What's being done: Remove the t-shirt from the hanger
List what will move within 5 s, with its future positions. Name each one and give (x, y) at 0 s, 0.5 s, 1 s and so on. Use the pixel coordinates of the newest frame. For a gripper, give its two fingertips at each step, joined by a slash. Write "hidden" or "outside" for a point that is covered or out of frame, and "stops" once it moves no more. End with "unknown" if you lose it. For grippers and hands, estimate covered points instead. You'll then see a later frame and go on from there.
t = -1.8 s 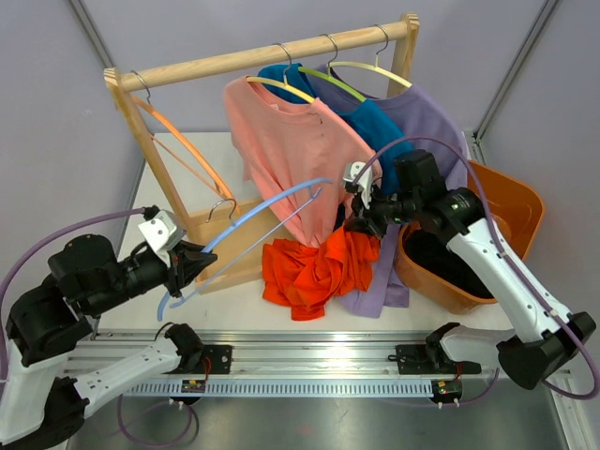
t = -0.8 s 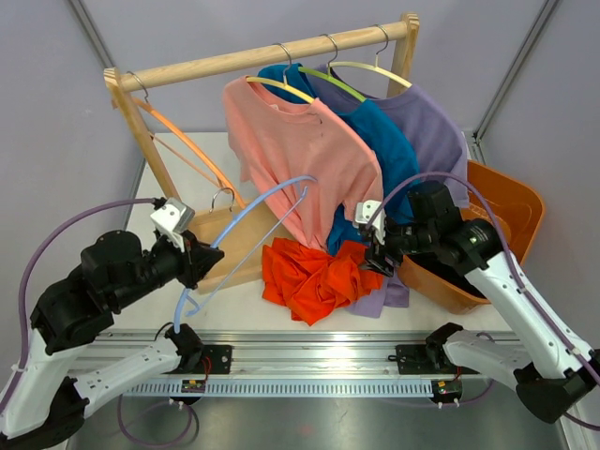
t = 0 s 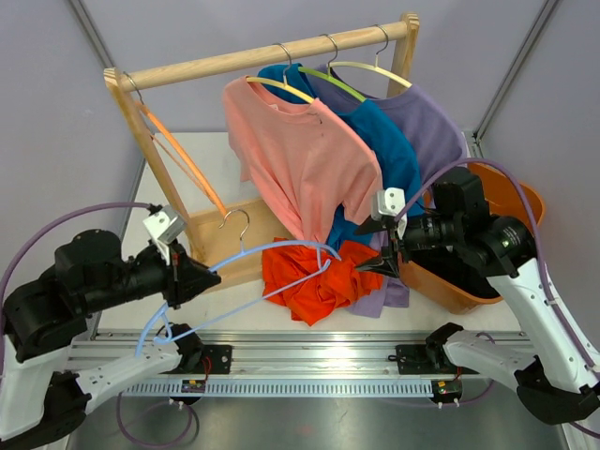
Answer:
light blue hanger: (234, 283) (250, 285) (259, 276) (284, 255) (294, 181) (280, 135) (259, 127) (236, 134) (226, 125) (223, 123) (229, 132)
orange hanger: (178, 156) (163, 153) (156, 158) (155, 156) (155, 156) (155, 159) (155, 159) (153, 159) (159, 156) (164, 157) (171, 157)
robot's left gripper: (219, 274)/(221, 276) (234, 277)/(235, 280) (239, 267)/(240, 270) (234, 242)/(242, 258) (154, 205)/(193, 228) (146, 229)/(183, 245) (156, 232)/(191, 248) (158, 237)/(191, 252) (158, 241)/(190, 255) (165, 242)/(197, 256) (176, 241)/(207, 256)
robot's right gripper: (355, 267)/(354, 234) (322, 270)/(309, 237) (318, 283)/(304, 253) (320, 258)/(320, 255) (333, 198)/(335, 195) (303, 145)/(305, 143) (277, 139)/(280, 136) (248, 151)/(251, 149) (243, 145)/(246, 143) (245, 143)/(248, 141) (227, 160)/(249, 139)

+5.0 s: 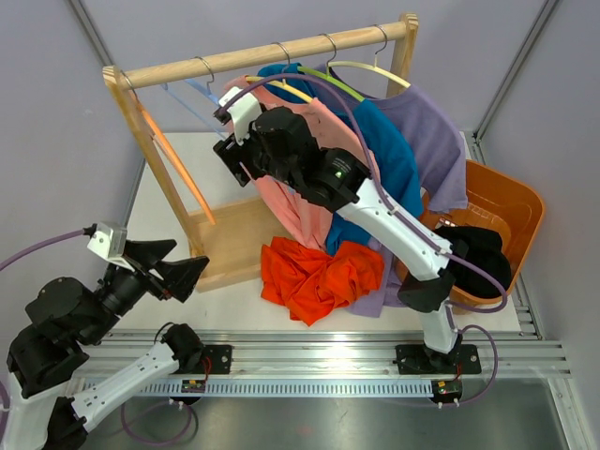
red-orange t-shirt: (319, 279) (319, 279) (318, 279) (313, 275) (308, 271) (416, 213) (489, 139) (485, 192) (476, 208) (471, 222) (471, 227)
robot's left gripper: (177, 241)/(208, 256) (214, 254)/(243, 271) (235, 263)/(261, 278) (237, 266)/(263, 278) (232, 268)/(257, 281) (230, 259)/(255, 280) (237, 257)/(260, 280) (243, 255)/(266, 280) (242, 255)/(264, 281) (244, 252)/(267, 276) (249, 252)/(275, 269)
robot's right gripper: (228, 161)/(250, 139) (308, 199)/(318, 152) (356, 305)/(341, 269) (336, 297)/(330, 282) (334, 258)/(334, 258) (424, 122)/(425, 121) (574, 7)/(574, 7) (576, 83)/(577, 82) (499, 172)/(499, 172) (471, 227)/(472, 227) (484, 179)/(521, 172)

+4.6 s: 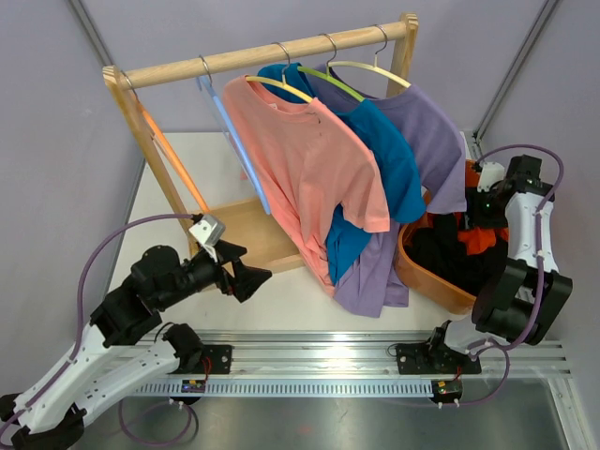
pink t-shirt: (306, 172) (306, 172) (306, 172) (306, 172) (307, 170) (308, 165) (309, 166) (326, 187) (340, 237) (342, 256) (335, 262)
yellow hanger: (292, 106) (292, 106) (292, 106) (292, 106) (292, 103) (296, 96) (302, 96) (317, 131) (327, 211) (323, 250) (316, 272)
robot's left gripper: (248, 250)/(271, 271) (247, 252)/(273, 267) (246, 253)/(274, 264) (246, 253)/(274, 259) (244, 252)/(272, 258) (240, 253)/(267, 258) (239, 253)/(266, 258) (238, 253)/(265, 260) (240, 253)/(268, 259) (261, 259)/(288, 264) (269, 260)/(287, 283)
robot's right gripper: (460, 229)/(478, 228) (482, 153)/(522, 139) (376, 127)/(396, 99) (333, 126)/(353, 103) (324, 125)/(325, 123) (329, 118)/(331, 115) (335, 117)/(337, 114) (364, 163)/(366, 160) (377, 247)/(378, 244) (368, 264)/(369, 261) (364, 279)/(363, 275)

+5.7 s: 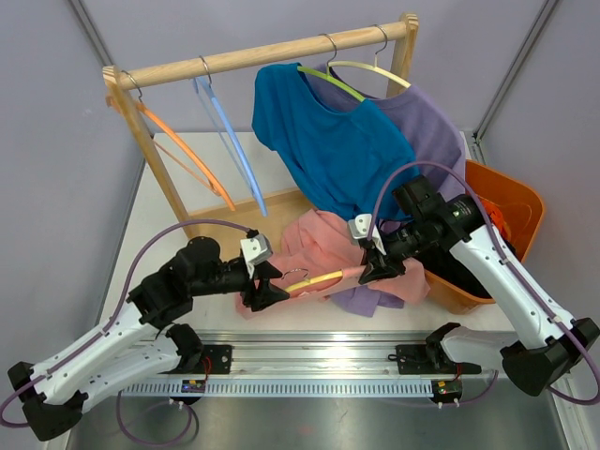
light blue hanger: (230, 143) (231, 143) (231, 143) (231, 142) (231, 142) (232, 142) (231, 142) (225, 143) (221, 146) (218, 144) (214, 140)
pink t-shirt: (330, 263) (327, 264) (323, 266) (319, 266) (319, 266) (319, 266) (318, 266) (319, 267) (321, 266) (325, 264) (328, 263)
yellow hanger: (310, 280) (308, 278) (307, 275) (310, 271) (314, 269) (317, 267) (318, 264) (327, 266) (332, 259) (335, 253) (337, 249)
orange hanger: (177, 154) (172, 157) (166, 157) (161, 158) (156, 159) stops
robot's left gripper: (283, 276)/(290, 295) (284, 281)/(289, 298) (285, 288)/(286, 292) (285, 280)/(286, 283) (288, 278)/(289, 281) (290, 276)/(291, 279) (293, 272)/(293, 275) (289, 257)/(296, 275) (279, 250)/(295, 267) (281, 257)/(304, 264) (287, 250)/(309, 247)
robot's right gripper: (359, 280)/(358, 277) (357, 280)/(356, 277) (355, 275)/(354, 272) (355, 275)/(346, 251) (331, 269)/(324, 247) (321, 269)/(317, 256) (318, 264)/(317, 260) (326, 266)/(325, 263) (336, 257)/(336, 254) (338, 254)/(338, 251) (339, 247)/(340, 244)

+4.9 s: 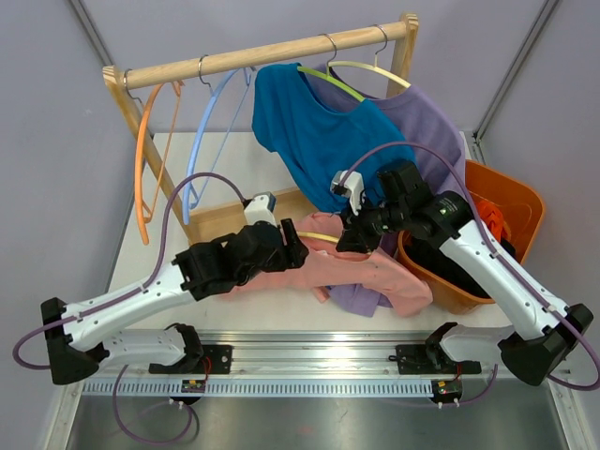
light blue hanger: (215, 141) (212, 138) (212, 145) (219, 147) (222, 146) (226, 145) (229, 143) stops
pink t-shirt: (328, 263) (328, 263) (331, 262) (342, 260) (344, 262) (334, 262) (326, 264) (327, 269) (326, 273) (323, 278) (317, 281)
yellow hanger: (337, 249) (338, 248) (339, 247) (342, 247) (343, 247) (346, 253) (349, 257) (348, 259) (345, 259) (333, 261) (309, 261)
robot's left gripper: (284, 252)/(306, 250) (292, 245)/(302, 242) (300, 241)/(301, 241) (334, 239)/(335, 239) (343, 243)/(356, 246) (315, 238)/(342, 258) (289, 236)/(309, 272) (312, 251)/(325, 287) (321, 261)/(325, 274) (318, 275)/(319, 279) (292, 275)/(294, 276)
robot's right gripper: (338, 247)/(340, 245) (340, 246)/(341, 244) (343, 247)/(344, 245) (342, 243)/(343, 241) (337, 240)/(338, 238) (339, 245)/(339, 242) (347, 263)/(346, 259) (343, 265)/(342, 262) (339, 270)/(338, 266) (336, 269)/(332, 251) (335, 249)/(342, 225)

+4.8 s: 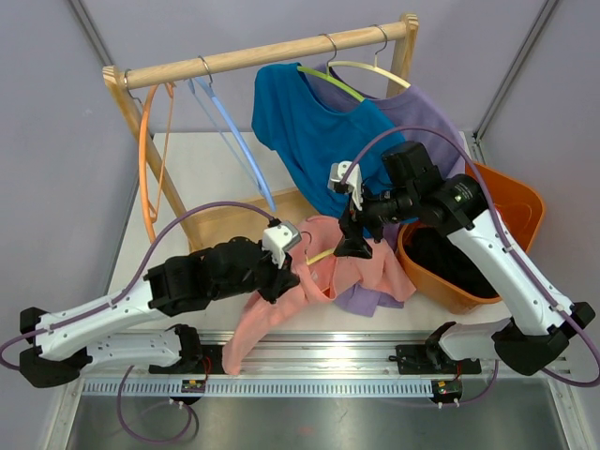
pink t-shirt: (318, 281) (315, 281) (317, 279) (305, 277) (293, 276) (282, 276) (283, 277) (284, 278) (286, 279) (291, 273) (297, 273)
yellow hanger: (313, 264) (302, 254) (301, 250) (288, 246) (275, 242) (264, 235) (278, 242) (294, 250) (309, 258) (324, 256) (339, 255)
orange hanger: (155, 159) (156, 159) (156, 159) (156, 159) (156, 159) (156, 159) (159, 158) (161, 158) (163, 157) (169, 156) (171, 156)
robot's left gripper: (296, 278)/(298, 280) (291, 269)/(294, 270) (292, 265)/(295, 266) (270, 268)/(273, 269) (239, 267)/(241, 269) (240, 257)/(243, 259) (265, 253)/(268, 255) (281, 259)/(284, 262) (289, 257)/(291, 261) (294, 253)/(295, 257) (272, 240)/(282, 261)
robot's right gripper: (335, 252)/(339, 224) (325, 238)/(339, 221) (326, 228)/(328, 226) (349, 182)/(349, 182) (344, 198)/(344, 198) (341, 213)/(341, 213) (343, 222)/(345, 218) (353, 257)/(349, 232) (348, 264)/(338, 232) (340, 254)/(339, 251) (369, 253)/(368, 249)

